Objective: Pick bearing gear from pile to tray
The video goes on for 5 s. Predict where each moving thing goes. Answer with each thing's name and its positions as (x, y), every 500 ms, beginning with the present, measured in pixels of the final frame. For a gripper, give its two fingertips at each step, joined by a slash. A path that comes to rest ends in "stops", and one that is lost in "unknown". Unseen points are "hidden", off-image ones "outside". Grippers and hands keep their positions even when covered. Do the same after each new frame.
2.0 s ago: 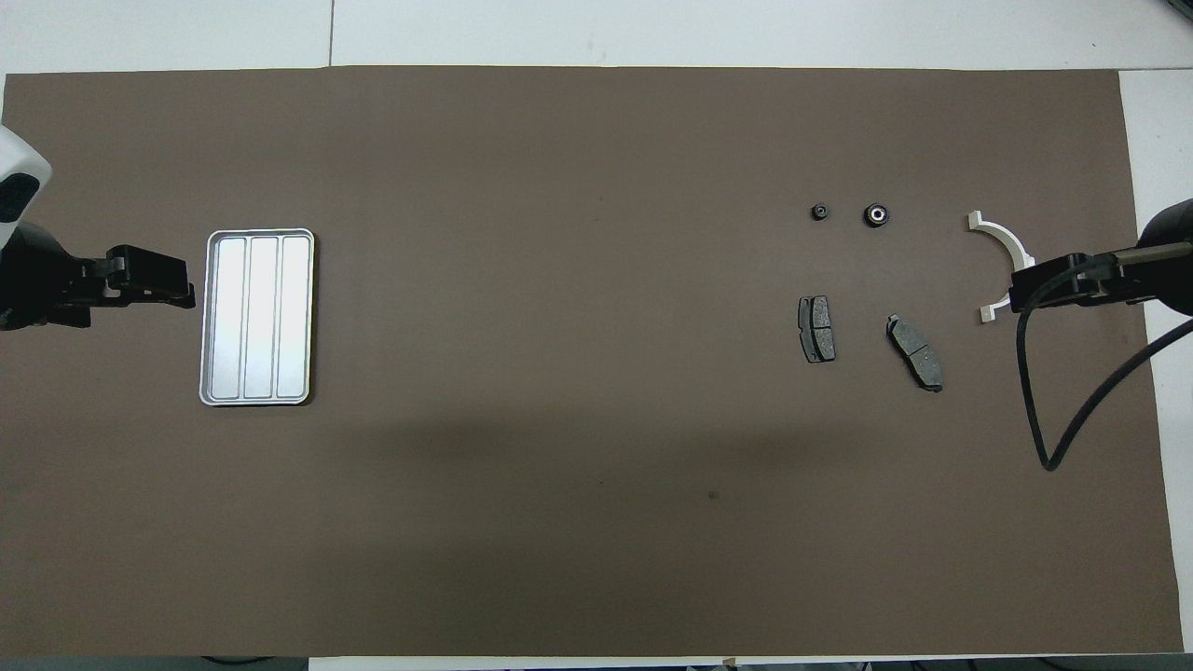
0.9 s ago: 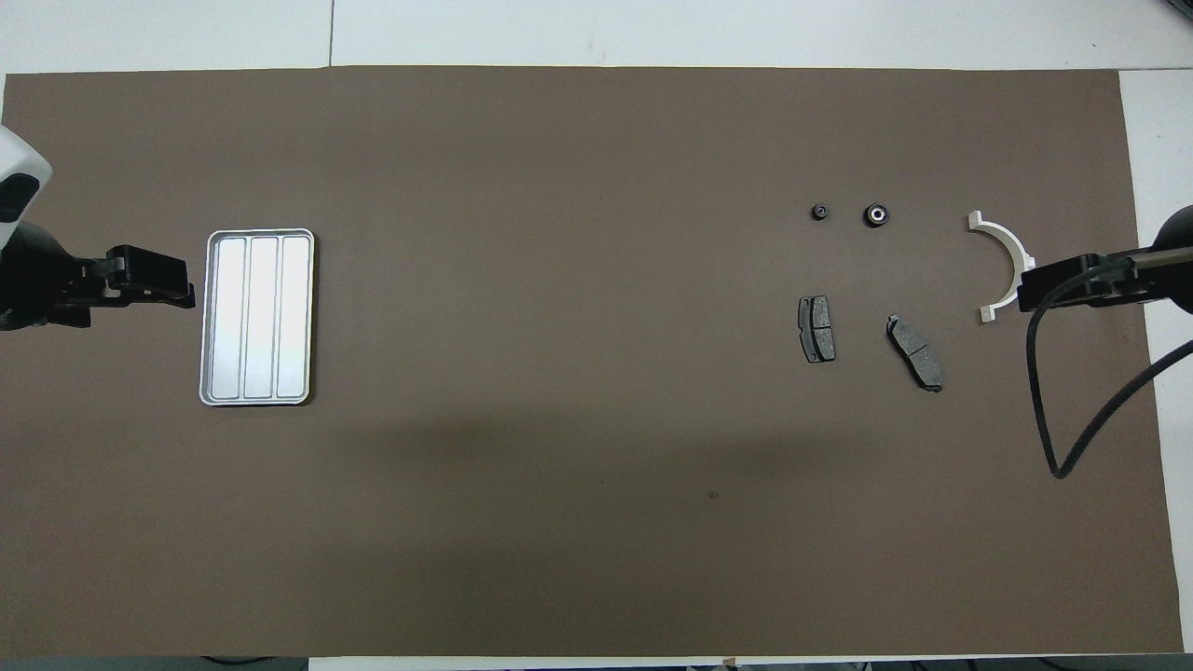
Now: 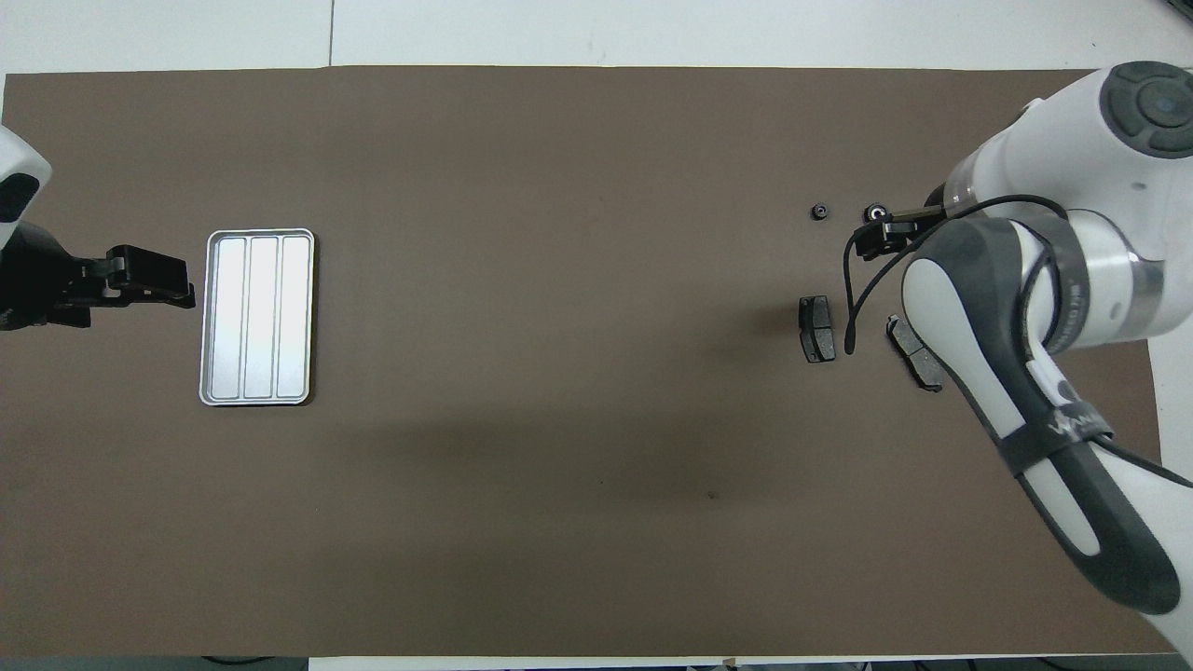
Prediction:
robot's right gripper: (940, 244)/(865, 250) (878, 229)/(811, 225) (852, 231)/(790, 224) (854, 219)/(792, 213) (846, 212)/(794, 204) (832, 209)/(808, 205) (828, 209)/(812, 206) (876, 211)/(857, 210) (681, 281)/(660, 274) (547, 335)/(530, 326) (543, 335)/(529, 327)

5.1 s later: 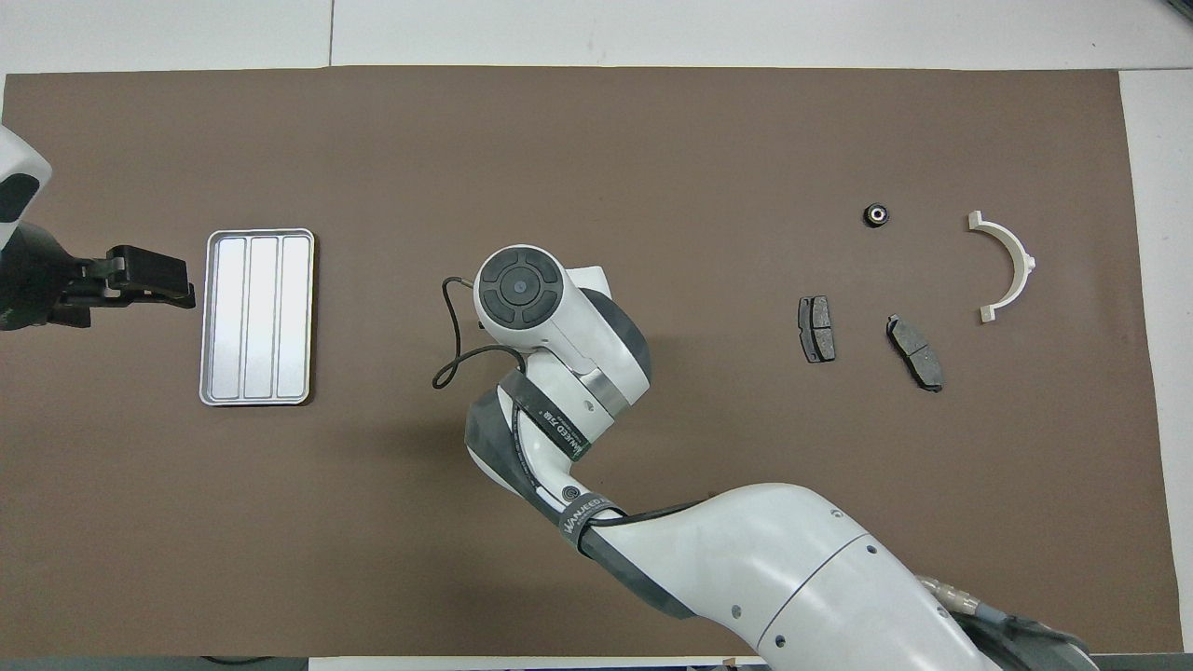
robot's left gripper: (183, 295)/(84, 314) (183, 295)/(84, 314) (199, 296)/(99, 313) (356, 273)/(269, 305) (544, 294)/(479, 320) (569, 311)/(509, 335) (563, 320)/(510, 341) (562, 322)/(513, 341) (560, 323)/(516, 341) (540, 327)/(526, 334) (423, 300)/(406, 306)
robot's right gripper: (545, 334)/(531, 326) (558, 335)/(534, 321) (721, 248)/(649, 219) (959, 195)/(880, 188) (933, 219)/(866, 214) (919, 212)/(854, 207) (911, 214)/(848, 209) (904, 218)/(846, 214) (888, 215)/(864, 213) (890, 218)/(866, 217) (914, 219)/(887, 217)

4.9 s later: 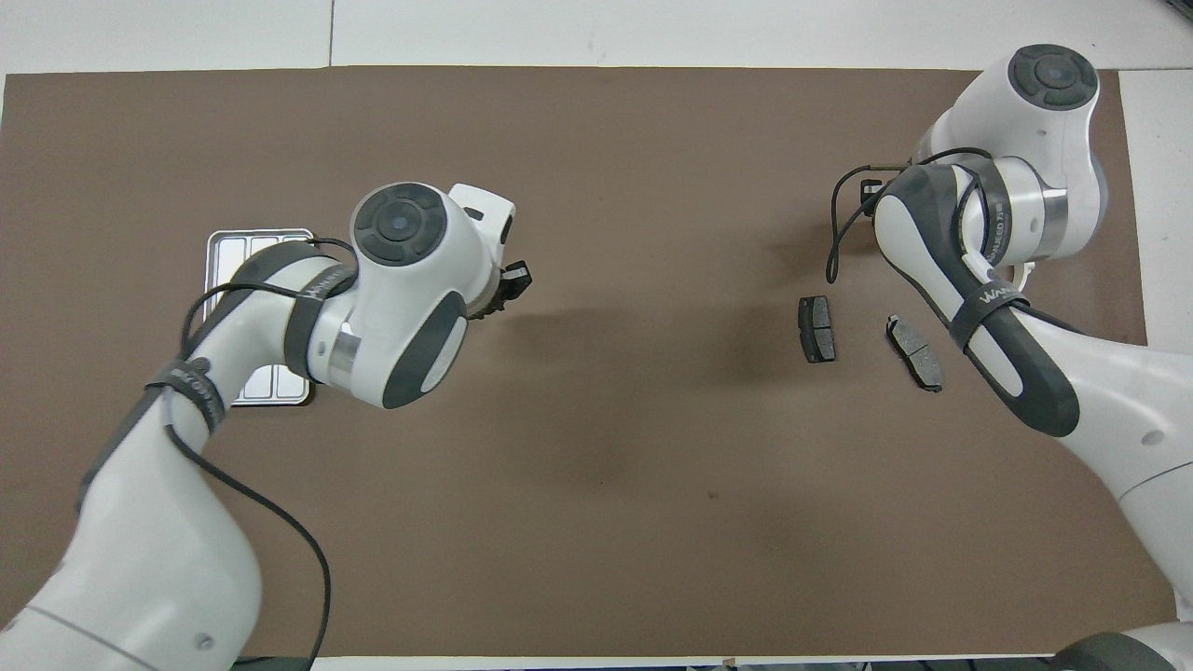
robot's left gripper: (491, 301)/(475, 307) (291, 317)/(272, 319) (246, 339)/(229, 339) (260, 351)/(243, 351) (272, 354)/(248, 355) (295, 322)/(229, 328) (473, 303)/(409, 327) (561, 316)/(503, 342) (552, 314)/(498, 339) (547, 316)/(501, 339) (536, 313)/(515, 324)
robot's right gripper: (904, 220)/(879, 219) (829, 240)/(797, 236) (588, 318)/(561, 303) (543, 339)/(522, 326) (548, 332)/(528, 320) (591, 316)/(540, 281) (715, 230)/(651, 195) (801, 213)/(730, 194) (933, 188)/(854, 196) (1077, 237)/(979, 251) (1127, 284)/(1021, 297)

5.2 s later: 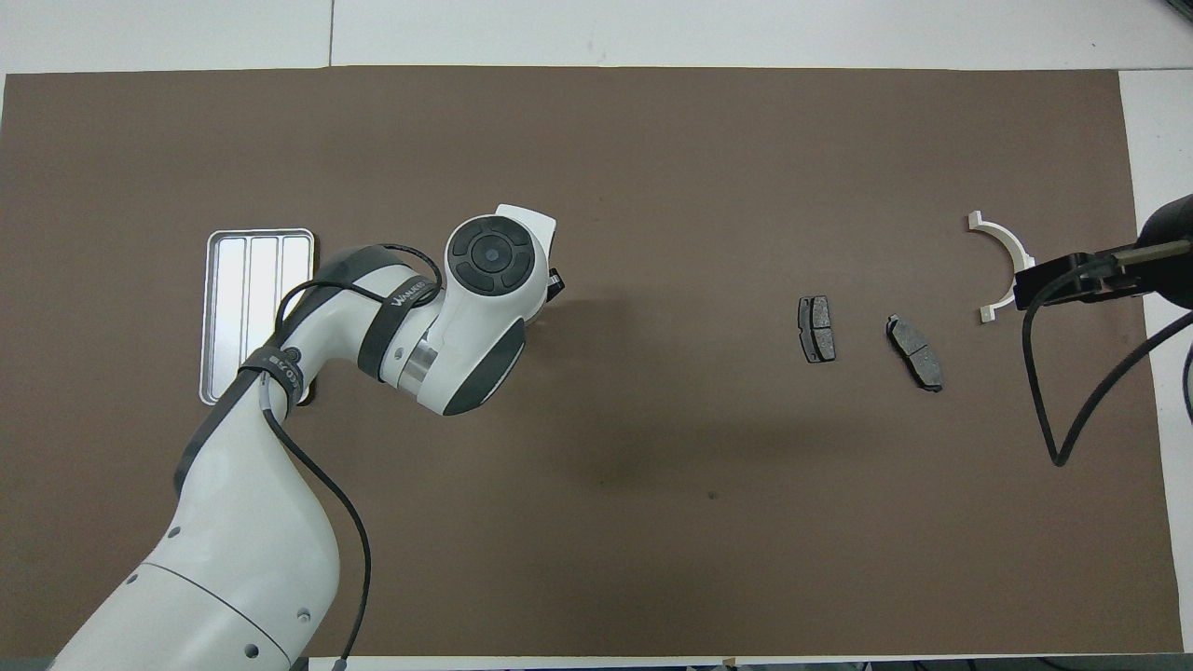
robot's left gripper: (523, 305)/(502, 317) (345, 284)/(319, 291) (257, 300)/(231, 303) (258, 290)/(233, 293) (266, 283)/(242, 285) (276, 277)/(226, 284) (205, 256)/(124, 274) (172, 275)/(82, 295) (186, 292)/(96, 311) (175, 307)/(79, 325) (198, 307)/(103, 323)
robot's right gripper: (1130, 284)/(1024, 297) (1110, 297)/(1007, 304) (1115, 297)/(1012, 302) (1115, 297)/(1012, 302) (1112, 297)/(1010, 303) (1112, 297)/(1010, 303) (1113, 296)/(1011, 302) (1123, 296)/(1019, 300) stops

